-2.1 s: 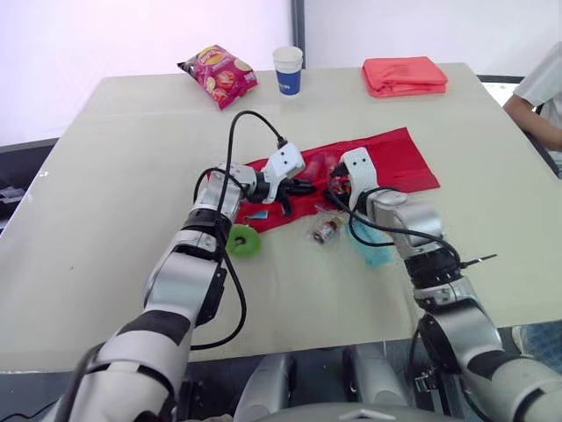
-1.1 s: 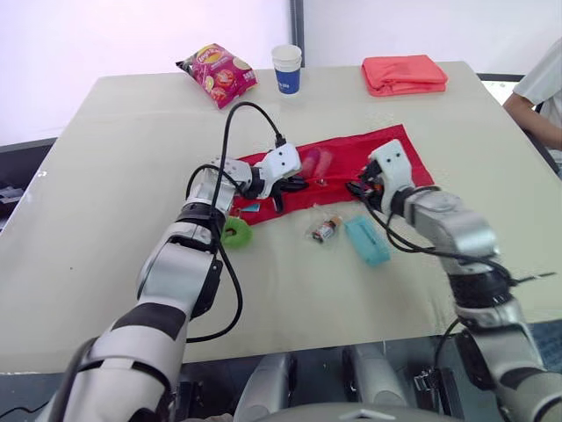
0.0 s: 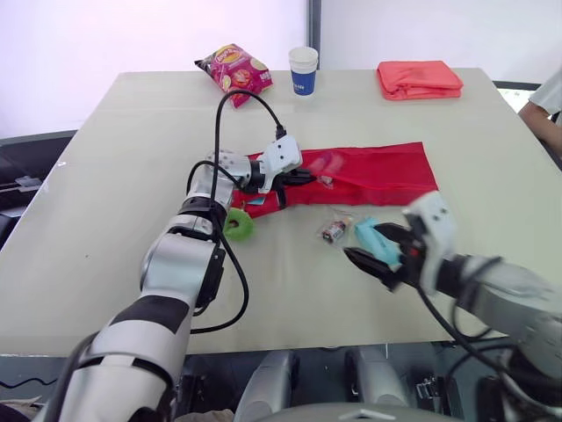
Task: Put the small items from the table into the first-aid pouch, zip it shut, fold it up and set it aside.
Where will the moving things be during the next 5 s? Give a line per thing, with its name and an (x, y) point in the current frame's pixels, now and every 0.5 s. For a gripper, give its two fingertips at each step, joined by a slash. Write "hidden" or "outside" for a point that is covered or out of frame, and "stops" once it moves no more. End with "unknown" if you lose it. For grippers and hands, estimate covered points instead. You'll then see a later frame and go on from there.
red first-aid pouch: (323, 178) (326, 178) (325, 178) (324, 178) (324, 178) (323, 178) (324, 178) (318, 178) (311, 179) stops
small bottle in plastic wrap: (335, 230) (336, 229) (341, 226) (340, 205) (335, 189) (330, 187) (325, 187) hidden hidden hidden hidden
green zipper pull ring: (235, 224) (233, 222) (233, 222) (234, 222) (233, 224) (235, 229) (239, 235) (245, 244) (229, 242) hidden hidden
left gripper: (313, 175)/(316, 178) (311, 174)/(313, 178) (311, 173)/(314, 177) (312, 172)/(314, 177) (312, 175)/(314, 179) (312, 178)/(315, 182) (313, 180)/(316, 184) (312, 182)/(315, 186) (300, 188)/(301, 192) (302, 193)/(304, 197) (319, 197)/(321, 201)
right gripper: (342, 249)/(372, 226) (321, 234)/(349, 219) (331, 226)/(342, 219) (335, 213)/(340, 209) (334, 200)/(339, 196) (330, 195)/(336, 190) (326, 193)/(332, 187) (322, 185)/(329, 178) (341, 196)/(358, 172) (372, 210)/(400, 171) (403, 216)/(437, 171)

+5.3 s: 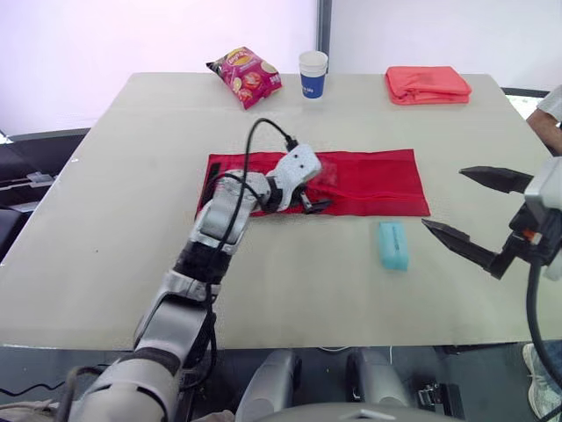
red first-aid pouch: (312, 184) (313, 185) (296, 195) (296, 195) (297, 195) (297, 195) (297, 194) (303, 193) stops
light blue packet: (393, 245) (394, 246) (390, 259) (390, 260) (391, 260) (391, 260) (391, 260) (393, 259) (393, 257) (391, 240) (385, 221)
left gripper: (328, 200)/(332, 203) (321, 188)/(323, 192) (301, 198)/(303, 201) (327, 200)/(330, 208) (353, 202)/(356, 215) (363, 214)/(365, 218) (364, 200)/(366, 205) (371, 197)/(373, 201) stops
right gripper: (421, 220)/(458, 171) (411, 220)/(449, 173) (413, 229)/(447, 184) (447, 234)/(481, 188) (481, 238)/(516, 192) (498, 241)/(530, 193) (479, 233)/(513, 185) (376, 262)/(407, 242) (376, 263)/(400, 248) (381, 244)/(395, 233) (374, 224)/(389, 210)

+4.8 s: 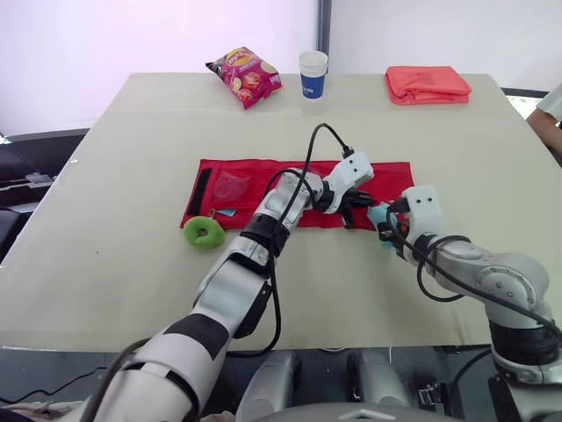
red first-aid pouch: (304, 194) (301, 197) (300, 198) (304, 198) (304, 199) (301, 200) (306, 200) (317, 200) (383, 195) (423, 194) (424, 197)
light blue packet: (387, 222) (382, 218) (379, 215) hidden (386, 191) (387, 192) (393, 193) (400, 190) (456, 180) (491, 178) (494, 184)
green zipper pull ring: (203, 233) (202, 236) (202, 239) (203, 239) (203, 239) (198, 239) hidden hidden hidden (322, 240) (328, 241)
left gripper: (371, 197)/(374, 201) (371, 199)/(374, 204) (373, 200)/(376, 205) (378, 200)/(379, 205) (369, 202)/(371, 207) (343, 177)/(359, 208) (282, 201)/(296, 236) (275, 211)/(292, 245) (283, 209)/(300, 245) (280, 209)/(299, 236) (294, 211)/(305, 213)
right gripper: (378, 226)/(392, 212) (369, 222)/(386, 207) (365, 216)/(383, 201) (369, 205)/(382, 191) (368, 217)/(391, 205) (396, 213)/(431, 200) (408, 225)/(417, 225) (409, 210)/(412, 216) (483, 199)/(486, 203) (522, 199)/(540, 191) (473, 227)/(502, 179)

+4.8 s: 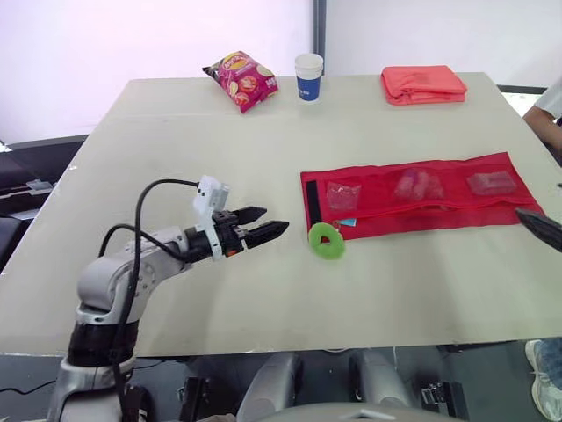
red first-aid pouch: (422, 197) (431, 199) (437, 200) (437, 197) (438, 194) (422, 194) (386, 195) (350, 200) (344, 200) (341, 199) (338, 199)
light blue packet: (492, 183) (502, 187) (508, 190) (506, 189) (505, 188) (504, 187) hidden (423, 190) (426, 192) (422, 191) (418, 189)
green zipper pull ring: (327, 241) (333, 240) (341, 238) (348, 236) (358, 238) (395, 229) (454, 215) (482, 218) (489, 222) (479, 215) (475, 213)
left gripper: (268, 210)/(290, 223) (319, 201)/(326, 204) (341, 189)/(344, 192) (338, 186)/(340, 189) (340, 187)/(342, 190) (324, 194)/(325, 197) (285, 203)/(287, 206) (243, 205)/(245, 207) (228, 173)/(236, 181) (318, 177)/(335, 214) (331, 188)/(345, 233)
right gripper: (515, 209)/(557, 185) (463, 242)/(488, 190) (438, 255)/(459, 202) (387, 250)/(407, 211) (349, 242)/(363, 225) (392, 228)/(398, 224) (454, 217)/(458, 212) (480, 218)/(484, 213) (491, 218)/(524, 198) (427, 229)/(435, 232) (429, 212)/(435, 223)

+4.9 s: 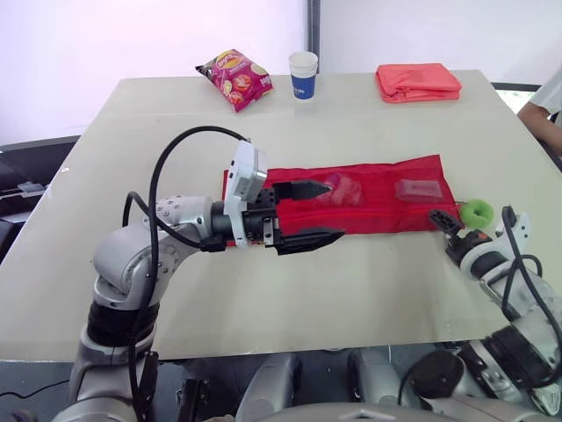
red first-aid pouch: (338, 199) (335, 198) (333, 198) (330, 197) (328, 195) (326, 194) (322, 194) (308, 203) (293, 212) (281, 219) (278, 219)
light blue packet: (419, 190) (416, 187) (413, 184) (410, 180) (407, 177) (402, 169) (398, 163) hidden hidden hidden hidden
green zipper pull ring: (476, 214) (473, 211) (471, 207) (467, 202) (464, 196) (458, 183) (441, 179) (381, 206) (322, 234) (274, 256) (272, 258)
left gripper: (332, 187)/(346, 232) (326, 193)/(341, 235) (321, 198)/(336, 238) (321, 197)/(337, 237) (321, 195)/(337, 235) (319, 194)/(336, 233) (310, 195)/(328, 233) (276, 203)/(293, 239) (242, 211)/(258, 246) (211, 224)/(226, 255) (191, 248)/(212, 267)
right gripper: (430, 212)/(436, 223) (424, 210)/(429, 219) (417, 208)/(421, 215) (418, 195)/(421, 213) (419, 182)/(422, 211) (409, 183)/(415, 197) (397, 190)/(404, 189) (378, 220)/(384, 205) (359, 249)/(365, 221) (341, 260)/(346, 227) (329, 208)/(333, 198)

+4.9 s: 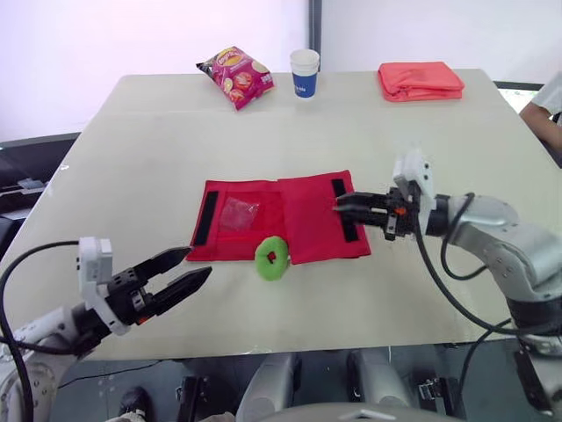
red first-aid pouch: (278, 219) (277, 220) (276, 221) (278, 224) (275, 222) (274, 223) (281, 225) (285, 225) (279, 218) (259, 205) (248, 186)
green zipper pull ring: (272, 258) (271, 257) (270, 257) (271, 262) (268, 261) (270, 261) (278, 262) (283, 261) (277, 258) (260, 251) (240, 248)
left gripper: (192, 249)/(212, 268) (188, 246)/(209, 262) (183, 243)/(206, 256) (185, 247)/(205, 255) (181, 253)/(187, 253) (181, 245)/(186, 246) (205, 251)/(209, 256) (222, 239)/(222, 252) (227, 221)/(227, 233) (214, 203)/(216, 207) (212, 172)/(214, 177)
right gripper: (333, 209)/(336, 199) (316, 203)/(318, 195) (298, 197)/(300, 191) (304, 206)/(308, 194) (340, 221)/(351, 186) (342, 219)/(352, 184) (338, 235)/(340, 187) (334, 231)/(334, 172) (330, 222)/(333, 166) (323, 214)/(331, 175) (308, 210)/(310, 207)

